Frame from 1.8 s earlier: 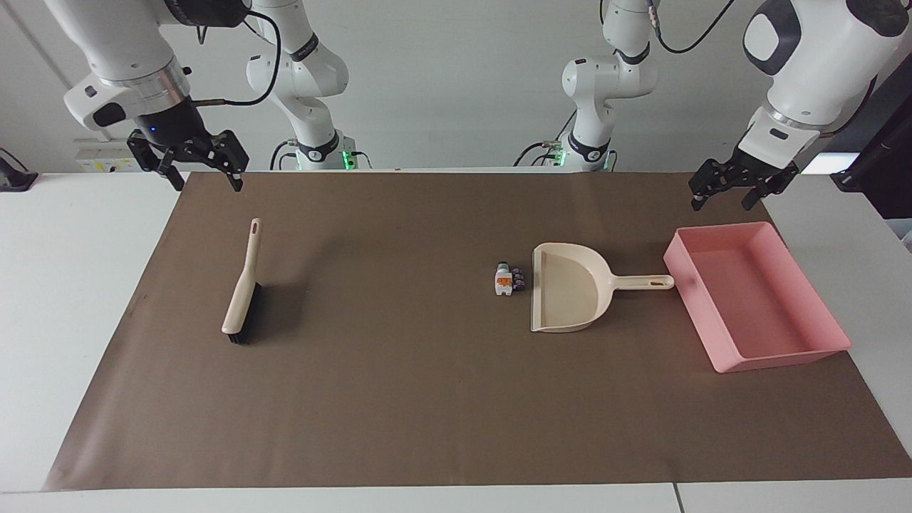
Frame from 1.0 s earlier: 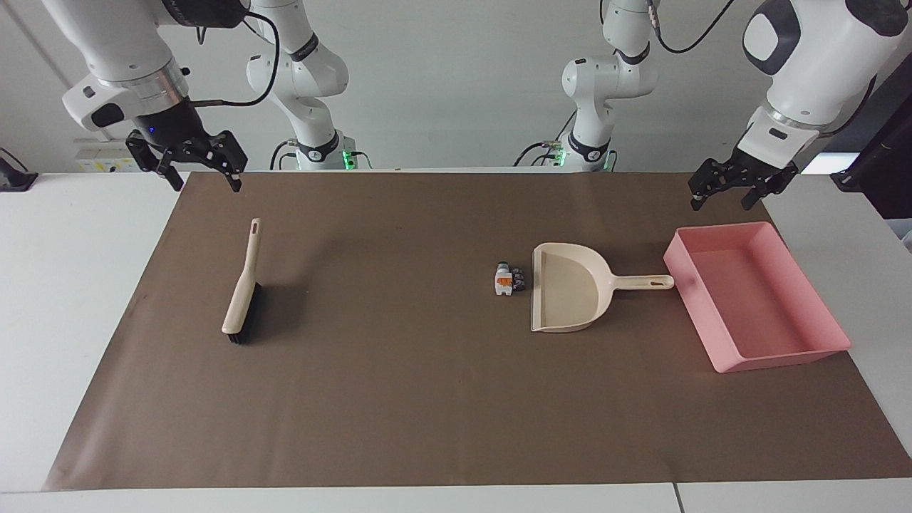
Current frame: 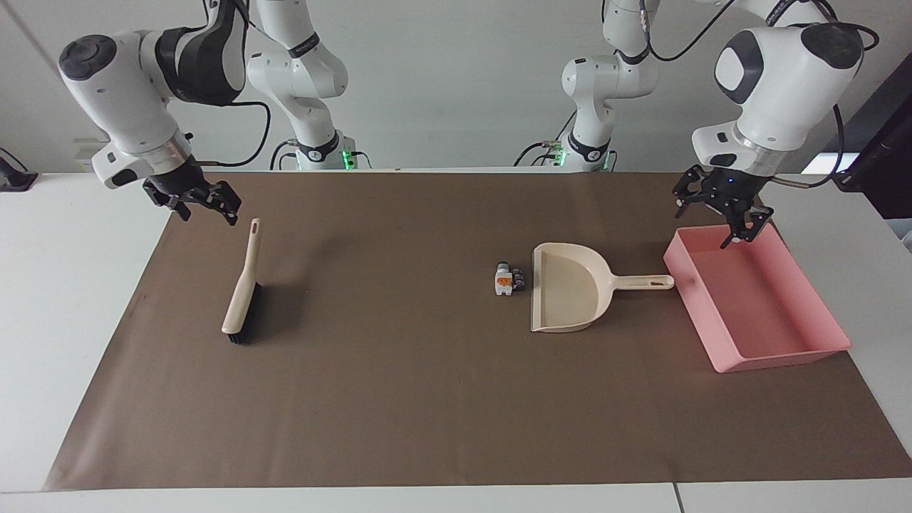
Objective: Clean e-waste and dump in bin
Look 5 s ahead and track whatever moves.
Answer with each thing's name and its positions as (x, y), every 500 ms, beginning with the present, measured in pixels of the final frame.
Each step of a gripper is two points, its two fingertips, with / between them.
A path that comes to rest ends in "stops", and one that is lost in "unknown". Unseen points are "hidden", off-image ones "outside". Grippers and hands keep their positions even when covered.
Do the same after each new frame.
beige hand brush: (244, 286) (244, 286) (244, 286) (244, 286) (244, 286) (245, 288) (264, 289) (330, 281) (407, 269) (466, 263) (495, 257)
robot's left gripper: (685, 215)/(728, 242) (646, 245)/(666, 277) (626, 267)/(638, 298) (626, 273)/(637, 303) (628, 285)/(632, 296) (633, 281)/(637, 292) (629, 272)/(633, 283) (621, 265)/(624, 276) (616, 260)/(620, 271) stops
robot's right gripper: (187, 217)/(231, 222) (218, 248)/(257, 249) (228, 250)/(266, 250) (230, 250)/(266, 250) (235, 251)/(268, 251) (250, 255)/(260, 254) (254, 254)/(265, 253) (330, 246)/(341, 246) (408, 227)/(418, 227) (454, 232)/(464, 232) (478, 228)/(488, 227)

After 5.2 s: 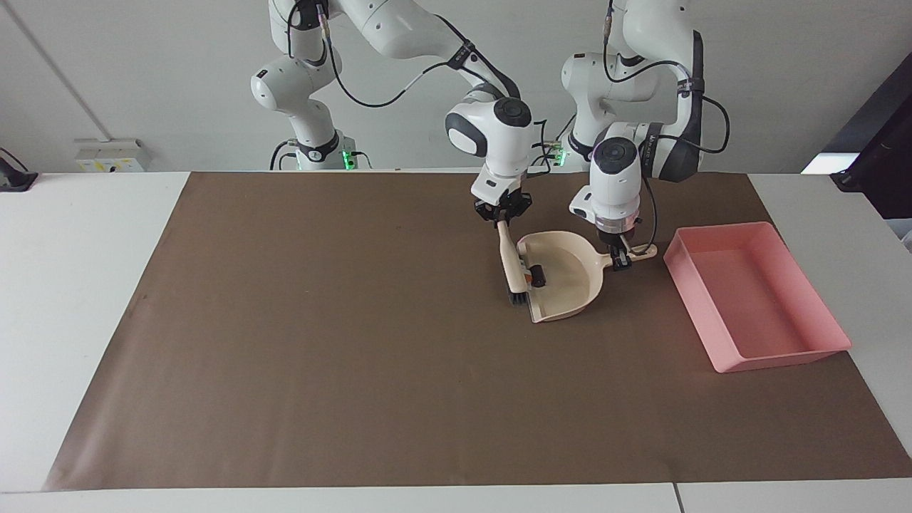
beige hand brush: (512, 255) (554, 251) (533, 236) (411, 252) (290, 286) (256, 289) (250, 281) (241, 279) stops
beige dustpan: (570, 274) (570, 275) (574, 281) (570, 278) (646, 262) (736, 250) (800, 258) (832, 257) (858, 252) (880, 241) (872, 242)
white switch with orange and green parts: (523, 275) (573, 277) (573, 281) (569, 278) (643, 263) (732, 249) (798, 254) (824, 252) (737, 289) (723, 289) (722, 289)
black capacitor: (537, 275) (584, 272) (590, 281) (586, 278) (658, 263) (747, 248) (818, 252) (844, 250) (753, 283) (758, 304) (783, 334)
robot's left gripper: (615, 259)/(619, 270) (615, 260)/(620, 270) (620, 271)/(625, 280) (613, 271)/(619, 281) (686, 253)/(694, 265) (777, 234)/(788, 245) (857, 231)/(870, 241) (904, 226)/outside outside outside outside
robot's right gripper: (497, 226)/(507, 225) (541, 219)/(551, 217) (520, 197)/(531, 195) (414, 203)/(426, 203) (286, 241)/(298, 241) (258, 251)/(268, 252) (256, 246)/(267, 246) (246, 246)/(256, 246) (245, 245)/(259, 245) (229, 243)/(268, 243) (196, 247)/(243, 247)

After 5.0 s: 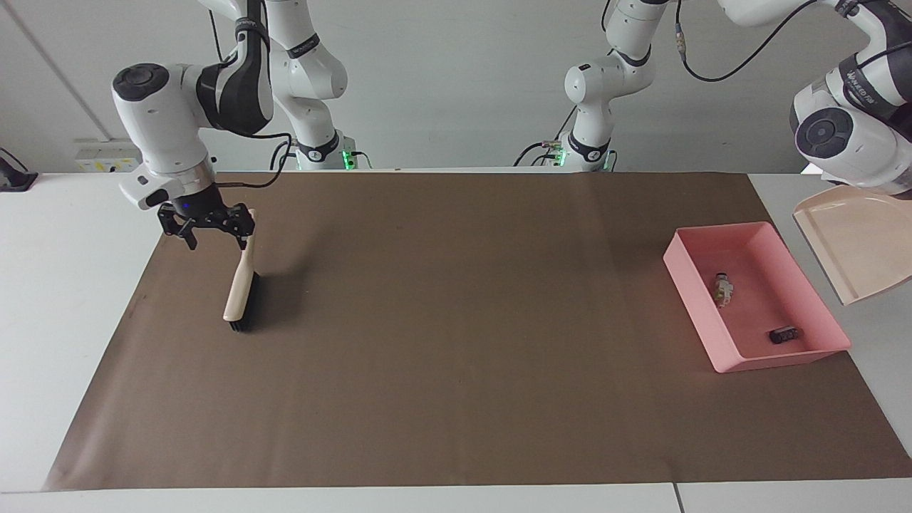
beige dustpan: (872, 242) (873, 241) (858, 249) (798, 261) (699, 272) (616, 278) (587, 283) stops
black capacitor: (784, 335) (797, 352) stops
robot's left gripper: outside outside outside (857, 219)/(869, 232) (749, 248)/(757, 260) (658, 268)/(660, 280) (635, 279)/(637, 290) (629, 276)/(631, 292) (642, 252)/(656, 280) (641, 245)/(677, 263) (651, 245)/(693, 254)
robot's right gripper: (195, 247)/(242, 247) (154, 200)/(205, 207) (130, 168)/(181, 178) (143, 176)/(194, 184) (155, 179)/(208, 186) (155, 178)/(207, 185) (157, 179)/(211, 184) (164, 180)/(218, 183) (188, 180)/(241, 184) stops

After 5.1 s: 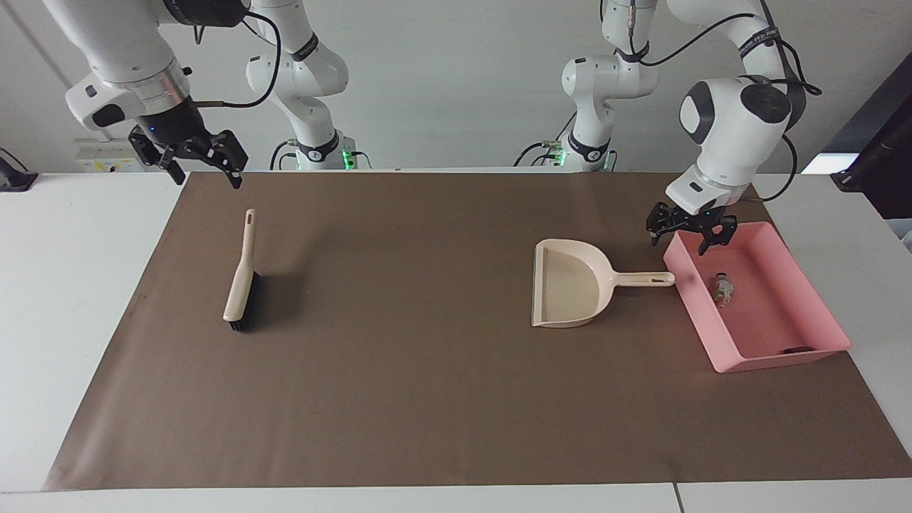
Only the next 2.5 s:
robot's left gripper: (659, 243)/(702, 251) (694, 211)/(742, 217) (705, 190)/(755, 194) (700, 190)/(748, 192) stops

